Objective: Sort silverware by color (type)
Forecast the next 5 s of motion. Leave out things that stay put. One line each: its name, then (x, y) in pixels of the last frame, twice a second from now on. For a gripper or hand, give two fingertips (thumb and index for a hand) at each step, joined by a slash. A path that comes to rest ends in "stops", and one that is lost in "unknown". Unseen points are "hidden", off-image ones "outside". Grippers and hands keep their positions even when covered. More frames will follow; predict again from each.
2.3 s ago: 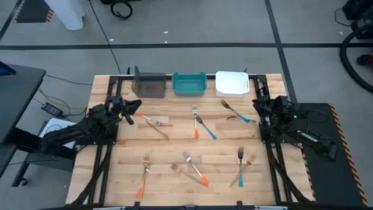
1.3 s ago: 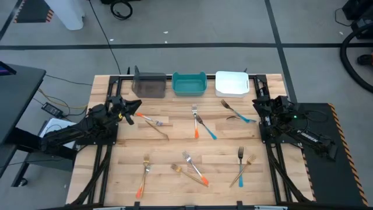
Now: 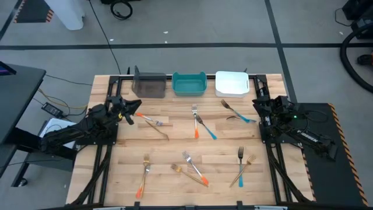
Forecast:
human hand: outside outside outside outside outside (355, 20)/(352, 17) (359, 70)/(356, 67) (357, 119)/(354, 116) (360, 174)/(357, 171) outside (366, 198)/(364, 195)
robot's left gripper: (141, 101)/(142, 102) (138, 96)/(138, 97) (137, 95)/(138, 96) (135, 93)/(136, 93) (119, 81)/(119, 82) (128, 80)/(130, 81) (145, 87)/(146, 89) (152, 87)/(153, 89) (152, 84)/(153, 85) stops
robot's right gripper: (254, 103)/(253, 100) (253, 103)/(253, 100) (255, 96)/(254, 93) (259, 91)/(258, 88) (254, 74)/(255, 71) (231, 86)/(232, 84) (228, 97)/(230, 94) (227, 96)/(230, 93) (233, 100)/(237, 96) stops

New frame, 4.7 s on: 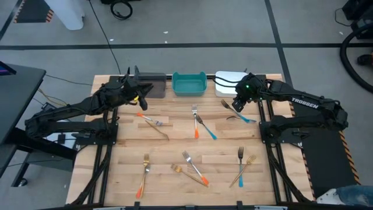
black fork with blue handle: (241, 119) (241, 119) (241, 119) (241, 119) (241, 119) (241, 119) (235, 98) (230, 82) (229, 85) (228, 89) (228, 89)
robot's left gripper: (152, 84)/(153, 85) (152, 83)/(153, 85) (152, 81)/(153, 83) (152, 82)/(153, 83) (152, 82)/(153, 83) (152, 83)/(153, 85) (152, 83)/(153, 85) (152, 82)/(153, 84) (152, 81)/(153, 83) (156, 88)/(158, 89) (154, 106)/(154, 108)
robot's right gripper: (233, 99)/(236, 96) (231, 98)/(235, 94) (236, 109)/(238, 105) (234, 119)/(235, 115) (234, 118)/(235, 114) (233, 118)/(234, 117) (223, 97)/(223, 97) (226, 67)/(226, 67) (228, 75)/(229, 73) (232, 65)/(234, 62) (226, 64)/(228, 62)

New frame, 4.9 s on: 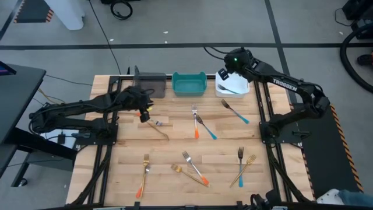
silver fork with orange handle: (149, 119) (149, 119) (149, 119) (149, 119) (149, 119) (150, 119) (151, 117) hidden hidden hidden (159, 110)
robot's left gripper: (153, 103)/(154, 105) (153, 118)/(152, 120) (155, 126)/(154, 128) (156, 125)/(155, 126) (153, 125)/(153, 127) (154, 125)/(153, 127) (156, 122)/(155, 124) (158, 121)/(158, 123) (163, 115)/(162, 117) (168, 117)/(167, 118) (166, 124)/(164, 128)
robot's right gripper: (226, 63)/(229, 61) (221, 67)/(223, 65) (221, 68)/(223, 66) (221, 69)/(224, 67) (223, 70)/(226, 68) (223, 70)/(226, 68) (224, 72)/(227, 69) (224, 72)/(227, 70) stops

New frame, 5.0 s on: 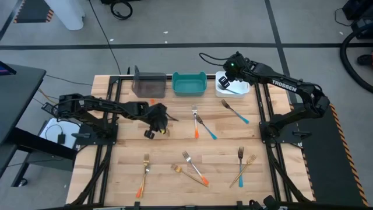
gold fork: (161, 124) (161, 124) (161, 124) hidden hidden (146, 82) (147, 82) (147, 82) (149, 84) (150, 85) (151, 86)
robot's left gripper: (166, 124)/(164, 128) (168, 126)/(165, 130) (169, 127)/(168, 130) (171, 125)/(171, 125) (174, 95)/(174, 95) (159, 78)/(159, 78) (155, 76)/(155, 76) (158, 78)/(158, 78) (157, 77)/(159, 79) (160, 74)/(162, 76) (166, 92)/(167, 94)
robot's right gripper: (227, 73)/(229, 71) (227, 74)/(230, 72) (228, 75)/(230, 73) (229, 74)/(231, 72) (222, 70)/(224, 69) (225, 69)/(227, 68) (229, 69)/(231, 68) (231, 73)/(233, 71) (231, 79)/(233, 78) (231, 95)/(233, 94) (233, 108)/(235, 106)

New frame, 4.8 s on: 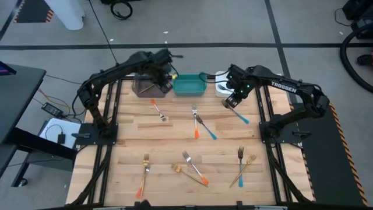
robot's left gripper: (162, 85)/(164, 87) (162, 99)/(163, 102) (151, 112)/(153, 115) (162, 121)/(163, 123) (164, 120)/(165, 122) (166, 119)/(167, 122) (166, 119)/(167, 122) (166, 124)/(168, 127) stops
robot's right gripper: (233, 102)/(235, 100) (234, 122)/(237, 121) (214, 133)/(216, 132) (233, 142)/(236, 142) (240, 163)/(243, 162) (245, 164)/(246, 161) (244, 165)/(244, 162) (243, 154)/(245, 153) (244, 150)/(247, 149) (241, 149)/(244, 148) (238, 149)/(241, 148)

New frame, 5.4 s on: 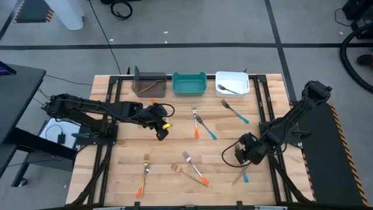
black fork with blue handle: (241, 163) (241, 163) (240, 161) (233, 152) (228, 128) (231, 93) (233, 79) (235, 80) (235, 84) (231, 88) (231, 88)
robot's left gripper: (167, 124)/(168, 126) (167, 123)/(168, 125) (167, 122)/(169, 124) (168, 120)/(169, 123) (171, 113)/(172, 115) (168, 82)/(170, 84) (153, 63)/(156, 64) (149, 59)/(152, 60) (150, 60)/(152, 61) (150, 71)/(152, 72) (160, 93)/(161, 96)
robot's right gripper: (238, 158)/(241, 157) (240, 162)/(242, 161) (242, 159)/(243, 159) (230, 151)/(230, 151) (225, 121)/(225, 121) (232, 83)/(232, 83) (226, 70)/(226, 70) (232, 81)/(232, 80) (232, 83)/(233, 80) (223, 72)/(225, 70) (212, 76)/(213, 74)

